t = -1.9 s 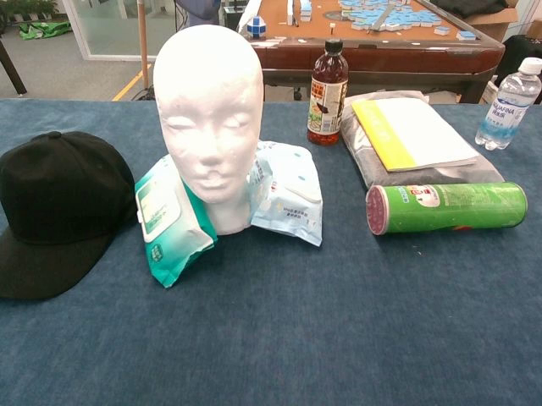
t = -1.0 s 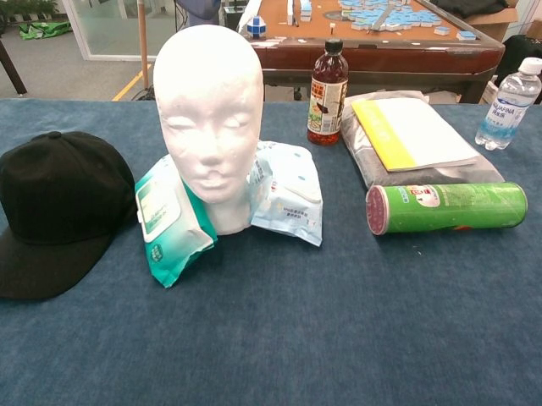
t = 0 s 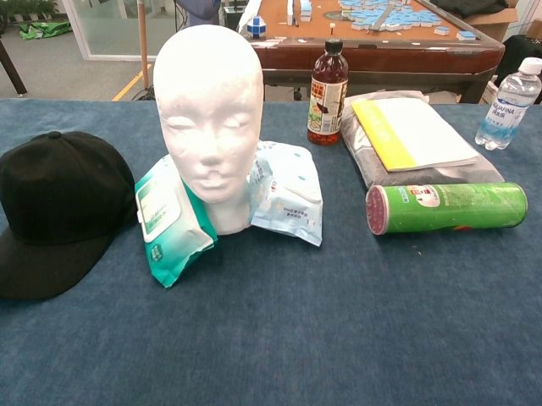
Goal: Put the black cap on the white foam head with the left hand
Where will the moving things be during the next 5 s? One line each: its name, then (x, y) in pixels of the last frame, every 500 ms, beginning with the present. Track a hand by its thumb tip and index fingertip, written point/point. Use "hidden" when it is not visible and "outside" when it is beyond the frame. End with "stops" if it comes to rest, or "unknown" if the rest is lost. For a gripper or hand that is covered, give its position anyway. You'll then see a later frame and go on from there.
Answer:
black baseball cap: (58, 211) (58, 211) (58, 211) (58, 211) (58, 211) (58, 211) (64, 206) (78, 193) (77, 193) (77, 186) (73, 174)
left robot hand: outside (0, 300)/(0, 256) (0, 295)/(0, 261) (0, 290)/(0, 263) (0, 286)/(0, 263) (3, 277)/(0, 263) (10, 265)/(4, 250) (25, 246)/(24, 210) (25, 244)/(22, 219) (25, 233)/(24, 223) (19, 211)/(14, 205)

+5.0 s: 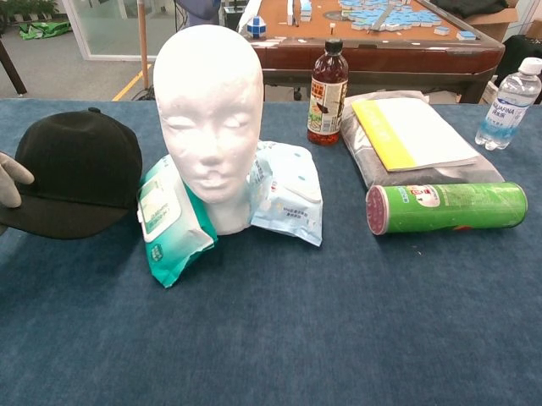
black baseball cap: (73, 174) (71, 162) (65, 128) (64, 110) (81, 71) (102, 47) (177, 43) (206, 41) (191, 43) (192, 62) (200, 76)
left robot hand: (19, 211)/(14, 205) (14, 191)/(11, 184) (5, 127)/(3, 113) (8, 58)/(13, 41) (29, 4)/(30, 0) (80, 0)/(78, 0) (154, 0)/(152, 0) (179, 0)/(177, 0) (146, 0)/(148, 0) (141, 47)/(149, 35) (142, 107)/(147, 91)

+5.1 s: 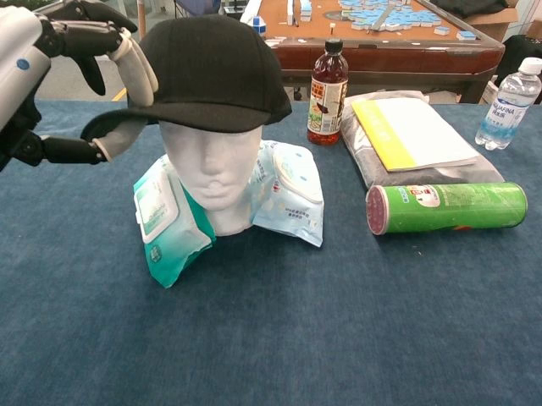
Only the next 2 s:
black baseball cap: (202, 79) (207, 104) stops
left robot hand: (142, 119)/(147, 103) (158, 175)/(165, 156) (160, 206)/(198, 108) (112, 237)/(151, 124) (67, 250)/(108, 137)

